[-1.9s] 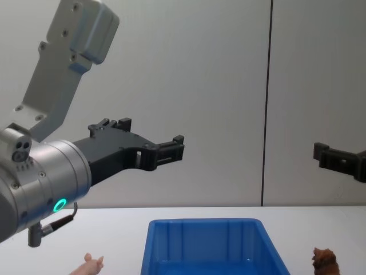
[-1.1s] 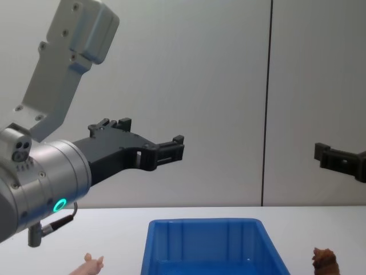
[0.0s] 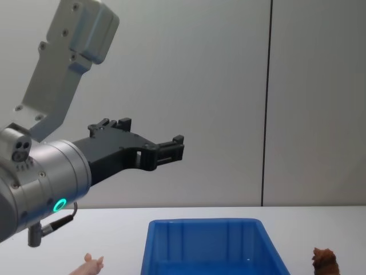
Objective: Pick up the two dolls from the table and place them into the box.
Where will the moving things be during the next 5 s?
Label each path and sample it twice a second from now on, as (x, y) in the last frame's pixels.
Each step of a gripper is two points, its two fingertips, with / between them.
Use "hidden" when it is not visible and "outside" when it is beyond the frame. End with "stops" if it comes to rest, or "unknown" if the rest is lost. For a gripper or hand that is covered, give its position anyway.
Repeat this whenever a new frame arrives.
blue toy duck: hidden hidden hidden hidden hidden hidden (350, 214) (311, 211) (285, 222) hidden (178, 266)
robot's right gripper: outside outside outside outside outside outside (344, 218)/(358, 211) (291, 230)/(301, 224) (256, 245)/(272, 234) (240, 246)/(273, 225) (270, 238)/(308, 219)

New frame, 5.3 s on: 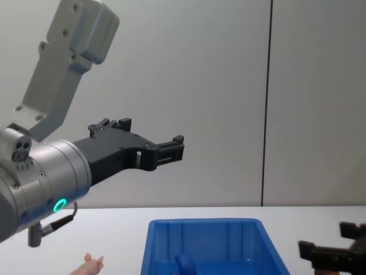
brown toy lion: (327, 266) (327, 266) (328, 262) (330, 258) (331, 254) (312, 201) (265, 190) hidden hidden hidden hidden
robot's left gripper: (128, 122)/(177, 140) (128, 122)/(177, 140) (128, 122)/(177, 140) (128, 122)/(177, 140) (128, 122)/(177, 140) (128, 122)/(177, 140) (128, 122)/(177, 140) (128, 122)/(177, 140) (128, 122)/(177, 140) (127, 124)/(176, 141) (98, 145)/(148, 164)
robot's right gripper: (302, 252)/(341, 232) outside outside outside outside/(351, 273) (317, 220)/(328, 215) (272, 210)/(282, 204) (242, 233)/(266, 219) (263, 225)/(300, 206) (298, 218)/(336, 201) (310, 216)/(348, 199)

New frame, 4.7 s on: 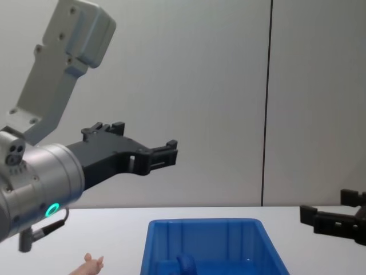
blue toy duck: (184, 268) (184, 268) (184, 268) (184, 268) (184, 268) (184, 268) (184, 268) (184, 268) (184, 268) (184, 268) (196, 267)
pink toy pig: (88, 269) (88, 269) (88, 269) (88, 269) (88, 269) (88, 269) (87, 268) (84, 246) (104, 197) (142, 184) (174, 243)
robot's left gripper: (119, 128)/(168, 146) (82, 166)/(132, 185) (63, 210)/(114, 229) (60, 236)/(109, 254) (55, 258)/(102, 274) outside outside (65, 260)/(83, 267) (85, 195)/(103, 202) (130, 177)/(148, 184) (158, 194)/(184, 206)
robot's right gripper: (304, 217)/(343, 199) (311, 215)/(350, 198) stops

